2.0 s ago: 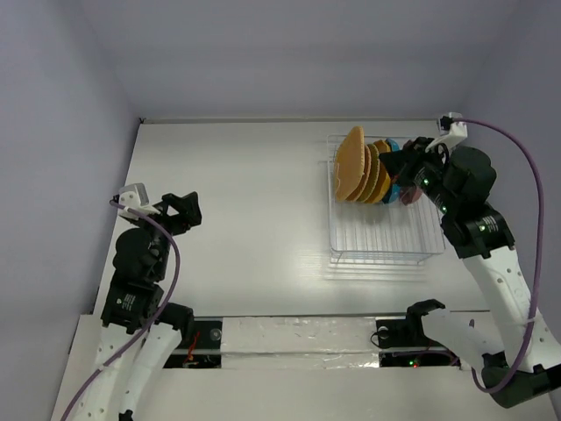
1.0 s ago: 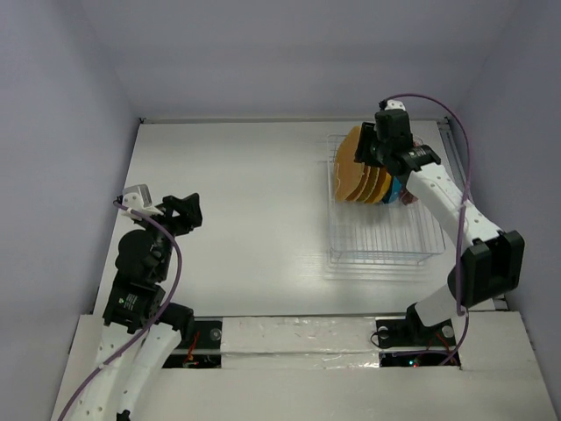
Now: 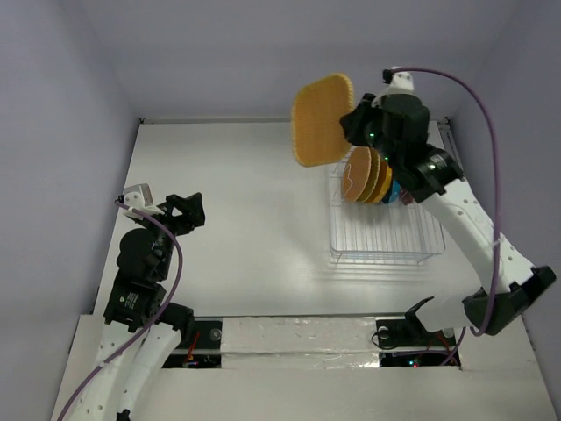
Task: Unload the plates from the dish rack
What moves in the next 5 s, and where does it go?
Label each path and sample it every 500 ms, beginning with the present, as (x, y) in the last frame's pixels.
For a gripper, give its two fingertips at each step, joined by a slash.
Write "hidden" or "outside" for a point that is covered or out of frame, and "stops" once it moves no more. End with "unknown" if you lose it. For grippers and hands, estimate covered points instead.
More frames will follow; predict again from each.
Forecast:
square woven bamboo plate: (323, 120) (218, 175) (214, 183) (217, 190) stops
round orange woven plate: (358, 173) (358, 173) (358, 173) (358, 173) (358, 173) (358, 173) (358, 173) (350, 141) (253, 156) (218, 180) (218, 189)
left gripper: (171, 195)/(200, 193) (171, 195)/(200, 193) (171, 195)/(200, 193) (173, 194)/(201, 193) (184, 197)/(189, 196) stops
right gripper: (341, 120)/(346, 132) (233, 168)/(238, 171) (227, 174)/(233, 178) (232, 182)/(248, 186) (312, 156)/(323, 159) (352, 164)/(363, 168) (359, 167)/(367, 169) (359, 147)/(364, 151) (270, 153)/(275, 156) (233, 169)/(238, 173) (234, 178)/(250, 183)

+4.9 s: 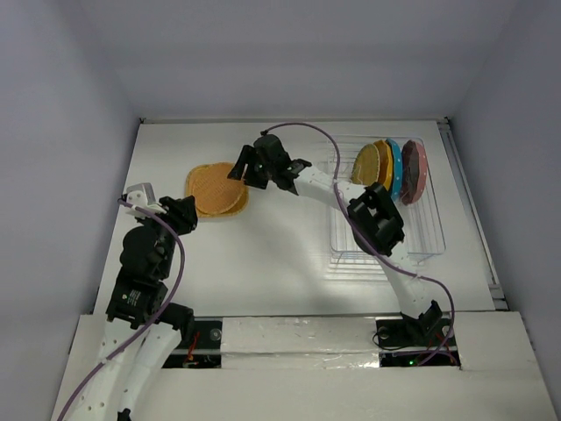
round green-rimmed woven plate: (366, 173) (366, 173) (366, 173) (367, 172) (369, 170) (339, 136) (245, 155) (215, 189) stops
right gripper: (228, 177)/(245, 183) (260, 180)/(268, 183) (367, 163)/(378, 168) (368, 169)/(378, 172) (370, 166)/(377, 168) (353, 146)/(358, 149) (262, 154)/(267, 158) (226, 182)/(238, 187) (255, 174)/(262, 179) (325, 178)/(334, 184) (370, 187)/(382, 191)

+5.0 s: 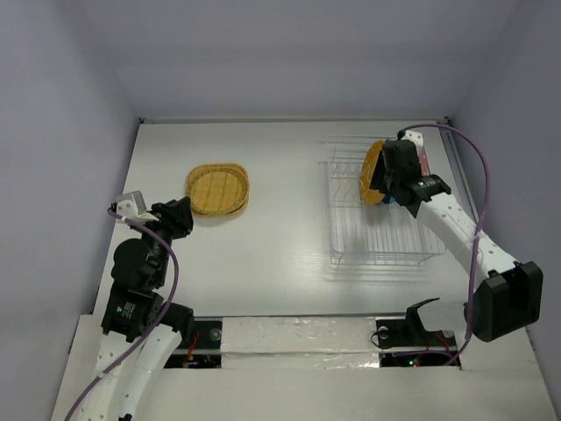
yellow polka-dot plate: (376, 172) (376, 172) (377, 171) (378, 166) (339, 171) (289, 197) (270, 246) (266, 245) (271, 246) stops
right gripper: (370, 187)/(382, 191) (367, 184)/(379, 188) (371, 178)/(379, 181) (373, 171)/(380, 175) (343, 174)/(350, 180) (303, 196)/(310, 203) (284, 241)/(292, 243) (280, 240)/(290, 241) (287, 240)/(301, 237) (333, 183)/(343, 184) (372, 170)/(382, 172)

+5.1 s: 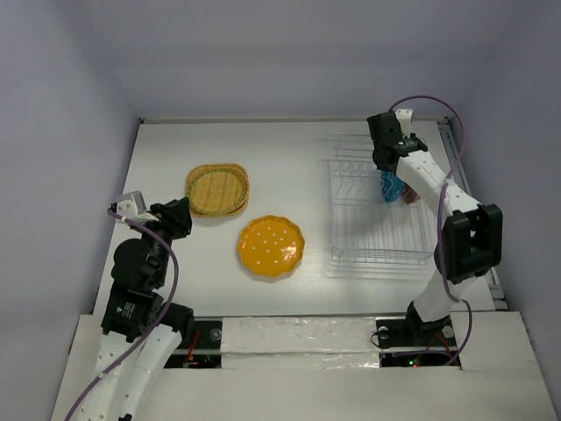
blue polka-dot plate: (393, 169) (394, 168) (379, 160) (299, 183) (269, 232) (268, 234) (273, 243) stops
left gripper: (182, 199)/(188, 197) (182, 199)/(188, 197) (182, 199)/(188, 197) (182, 199)/(188, 197) (182, 199)/(188, 197) (182, 199)/(188, 197) (182, 199)/(188, 197) (176, 201)/(186, 198) (170, 203)/(182, 201) stops
right gripper: (380, 168)/(390, 170) (382, 167)/(389, 169) (372, 161)/(379, 165) (316, 184)/(321, 195) (285, 228)/(292, 232) (282, 232)/(293, 237) (287, 254)/(305, 252) (307, 229)/(318, 230) (394, 198)/(407, 203) (394, 180)/(406, 182) (393, 172)/(401, 175)

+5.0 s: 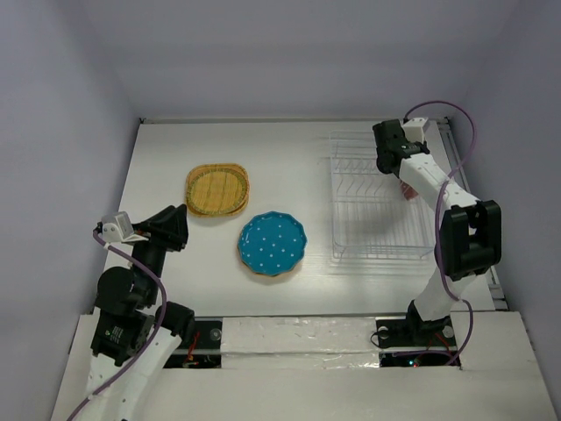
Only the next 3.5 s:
pink polka-dot plate: (413, 167) (405, 162) (358, 150) (295, 215) (274, 236) (271, 239) stops
left gripper: (172, 206)/(185, 204) (172, 206)/(185, 204) (173, 205)/(186, 204) (176, 204)/(190, 203) (178, 203)/(192, 203) (178, 203)/(193, 202) (173, 206)/(202, 201) (132, 195)/(168, 191)
right gripper: (393, 172)/(401, 175) (389, 166)/(397, 169) (372, 169)/(378, 174) (319, 216)/(326, 219) (298, 231)/(305, 234) (294, 237)/(303, 240) (289, 243)/(311, 241) (453, 185)/(465, 193)

